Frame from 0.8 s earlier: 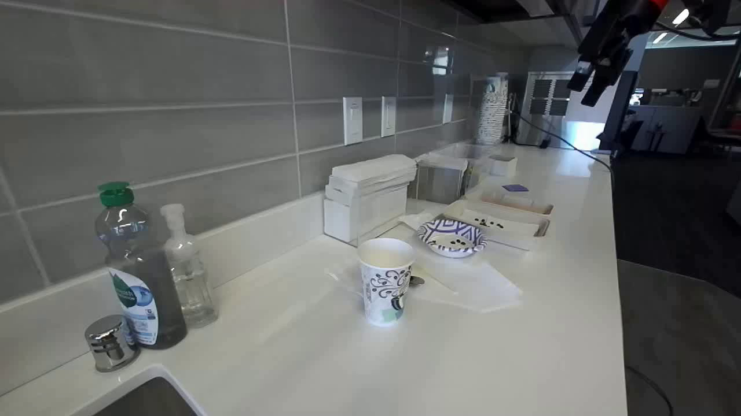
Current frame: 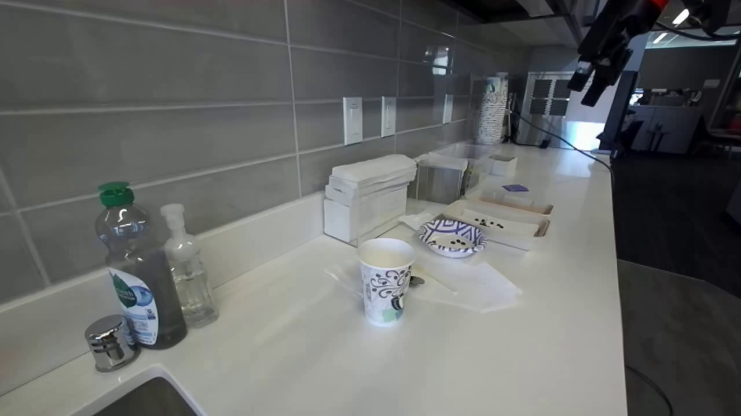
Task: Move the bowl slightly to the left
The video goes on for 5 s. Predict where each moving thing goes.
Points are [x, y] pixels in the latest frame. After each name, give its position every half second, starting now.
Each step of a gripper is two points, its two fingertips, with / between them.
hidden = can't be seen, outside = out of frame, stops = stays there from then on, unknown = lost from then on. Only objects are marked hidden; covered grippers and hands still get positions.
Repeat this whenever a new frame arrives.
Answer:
gripper: [587, 106]/[575, 93] [567, 115]/[543, 106] [528, 134]/[499, 129] [497, 158]/[466, 156] [479, 187]/[445, 194] [472, 195]/[438, 203] [468, 205]/[433, 213] [459, 226]/[424, 235] [437, 242]/[411, 250] [422, 247]/[412, 250] [420, 239]/[415, 240]

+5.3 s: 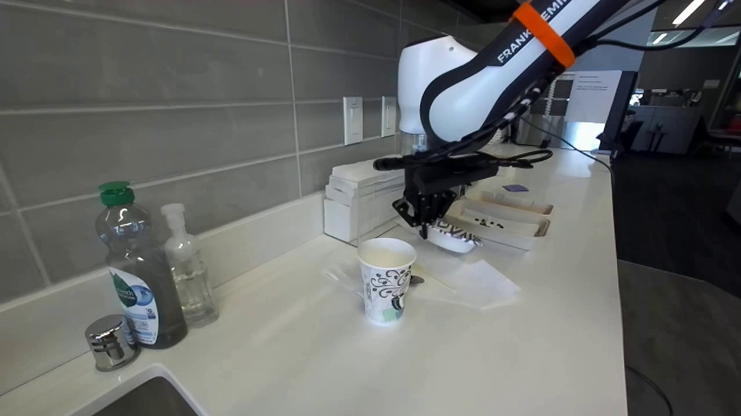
blue-patterned paper bowl: [450, 236] [475, 238] [516, 238] [524, 238] [516, 258] [514, 279] [517, 297] [512, 309] [506, 315] stops
gripper: [426, 236]/[423, 237] [445, 241]/[443, 241] [481, 241]/[479, 242] [489, 240]/[487, 241] [477, 266]/[475, 267] [474, 287]/[472, 289] [485, 312]/[483, 314] [476, 323]/[474, 326] [470, 305]/[451, 332] [455, 251]/[420, 277] [518, 181]/[486, 194]

